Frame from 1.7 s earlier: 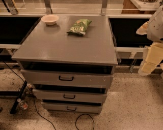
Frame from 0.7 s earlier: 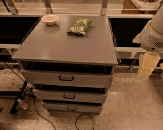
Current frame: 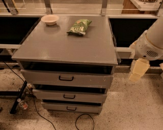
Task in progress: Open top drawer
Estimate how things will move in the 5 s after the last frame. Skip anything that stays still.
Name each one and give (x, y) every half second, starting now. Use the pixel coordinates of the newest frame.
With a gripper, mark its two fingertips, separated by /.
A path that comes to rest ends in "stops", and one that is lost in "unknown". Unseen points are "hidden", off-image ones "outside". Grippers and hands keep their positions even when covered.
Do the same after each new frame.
robot gripper: (130, 47)/(131, 82) (129, 51)/(128, 85) (130, 56)/(130, 92) (133, 61)/(135, 101) (135, 66)/(140, 110) (128, 66)/(133, 107) (121, 67)/(126, 103) (119, 67)/(123, 103) (117, 66)/(117, 102) (116, 67)/(114, 102) (115, 69)/(114, 107)

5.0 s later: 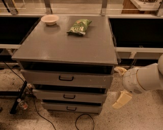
robot gripper: (115, 69)/(114, 107) (113, 71)/(113, 109) (109, 71)/(106, 108) (105, 71)/(100, 106) (107, 70)/(101, 105) (101, 72)/(94, 104) (97, 71)/(89, 102) (92, 70)/(84, 100) (90, 71)/(81, 99) (90, 70)/(81, 97) (90, 66)/(80, 92)

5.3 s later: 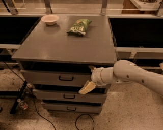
robot gripper: (89, 66)/(80, 93) (88, 68)/(79, 95) (87, 68)/(79, 94) (86, 69)/(79, 97) (86, 70)/(79, 98) (85, 72)/(80, 101) (85, 74)/(81, 103) (86, 73)/(80, 102) (86, 72)/(79, 102) (87, 71)/(78, 100) (88, 69)/(77, 96)

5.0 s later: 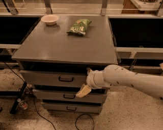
grey top drawer: (66, 78) (66, 78) (66, 78) (66, 78) (66, 78) (66, 79) (66, 79) (65, 81) (65, 83) stops
robot gripper: (88, 69)/(77, 96) (86, 69)/(77, 96) (86, 70)/(76, 98) (85, 71)/(76, 99) (85, 71)/(76, 100) (85, 72)/(76, 101) (84, 73)/(77, 103) (85, 76)/(82, 108) (87, 79)/(85, 111) (87, 80)/(86, 114) (87, 82)/(87, 115)

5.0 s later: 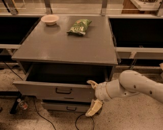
robot gripper: (87, 82)/(87, 115) (91, 84)/(91, 119) (90, 82)/(90, 115) (91, 82)/(90, 115) (94, 81)/(90, 117) (94, 80)/(89, 114) (93, 78)/(88, 112) (91, 79)/(87, 112) (89, 79)/(86, 112) (88, 81)/(89, 115) (88, 82)/(92, 117)

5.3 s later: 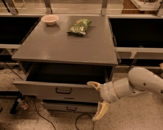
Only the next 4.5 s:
robot gripper: (87, 83)/(94, 119) (90, 81)/(94, 115) (91, 80)/(94, 112) (92, 80)/(94, 111) (93, 80)/(94, 110) (92, 82)/(96, 114) (92, 83)/(96, 115) (89, 80)/(95, 109) (88, 79)/(94, 106) (89, 79)/(92, 107)

